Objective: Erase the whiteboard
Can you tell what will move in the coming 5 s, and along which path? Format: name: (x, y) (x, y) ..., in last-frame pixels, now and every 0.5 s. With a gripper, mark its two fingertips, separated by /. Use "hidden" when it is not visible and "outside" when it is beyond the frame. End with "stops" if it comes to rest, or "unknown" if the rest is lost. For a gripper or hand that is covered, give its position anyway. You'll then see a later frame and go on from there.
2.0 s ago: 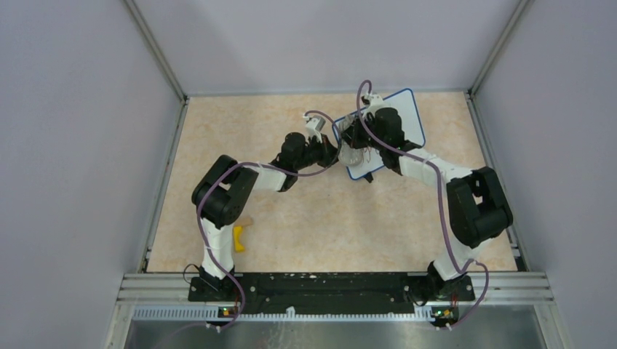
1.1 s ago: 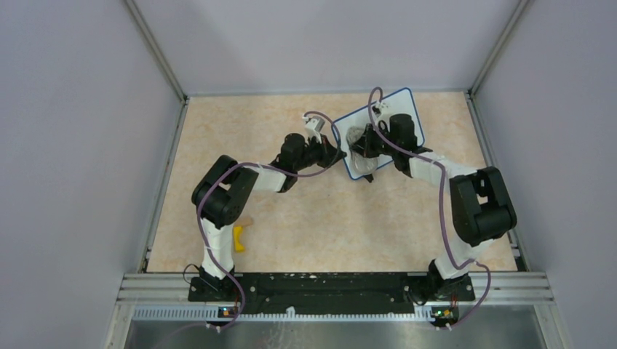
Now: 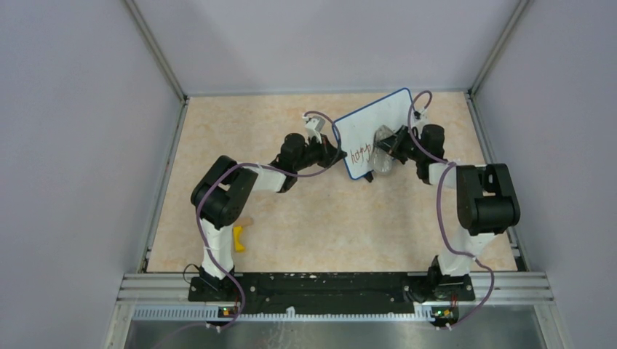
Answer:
grey sponge eraser: (383, 149) (366, 147) (379, 129) (396, 142) (381, 131) (396, 137) (390, 139) (394, 140) (397, 143) (390, 149) (386, 154)
robot's right gripper: (377, 144)/(377, 144) (361, 138)/(361, 138) (375, 122)/(375, 122) (396, 139)/(396, 139) (378, 119)/(379, 120) (395, 127)/(395, 127) (388, 130)/(388, 130) (383, 120)/(383, 121) (393, 136)/(393, 136) (368, 132)/(368, 132) (385, 146)/(385, 146)

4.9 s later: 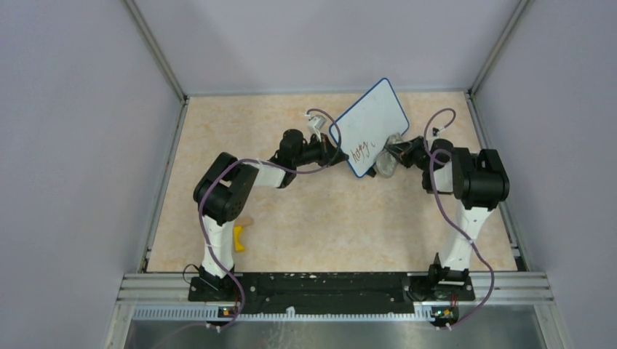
blue-framed whiteboard: (370, 127) (368, 126) (367, 126) (366, 125) (365, 124) (363, 123) (362, 122) (360, 122) stops
grey sponge eraser: (389, 155) (367, 146) (377, 155) (359, 149) (368, 157) (360, 153) (365, 151) (355, 146) (362, 147) (359, 146) (362, 158)
robot's right gripper: (385, 146)/(386, 146) (358, 134)/(358, 134) (377, 149)/(377, 149) (351, 138)/(351, 138) (367, 155)/(367, 155) (356, 147)/(356, 148) (356, 139)/(356, 139) (355, 141)/(355, 141) (353, 136)/(353, 137) (356, 138)/(357, 138) (355, 152)/(355, 152)

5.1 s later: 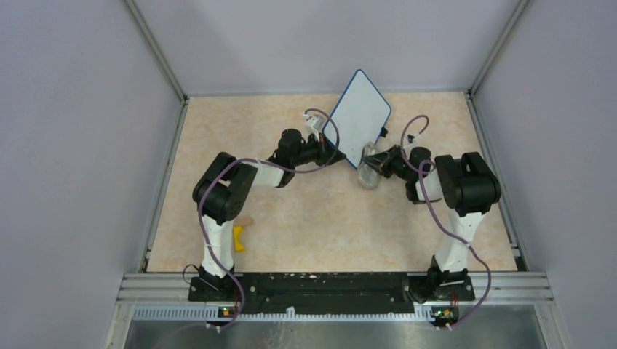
grey sponge eraser: (368, 165) (356, 155) (354, 153) (355, 153) (372, 165) (387, 150) (391, 179) (379, 197) (360, 216) (349, 229) (349, 229)
robot's left gripper: (345, 156)/(345, 156) (344, 156)/(344, 156) (345, 156)/(345, 156) (345, 156)/(345, 156) (346, 157)/(346, 157) (344, 161)/(347, 162) (337, 171)/(344, 173) (327, 170)/(334, 173) (300, 142)/(311, 147) (281, 134)/(299, 141) (270, 110)/(294, 125)
robot's right gripper: (363, 158)/(363, 158) (345, 147)/(345, 147) (362, 154)/(362, 154) (347, 149)/(347, 149) (364, 159)/(364, 159) (383, 141)/(384, 141) (388, 177)/(389, 177) (380, 185)/(380, 185) (339, 224)/(340, 223) (333, 218)/(349, 208) (359, 159)/(385, 145)

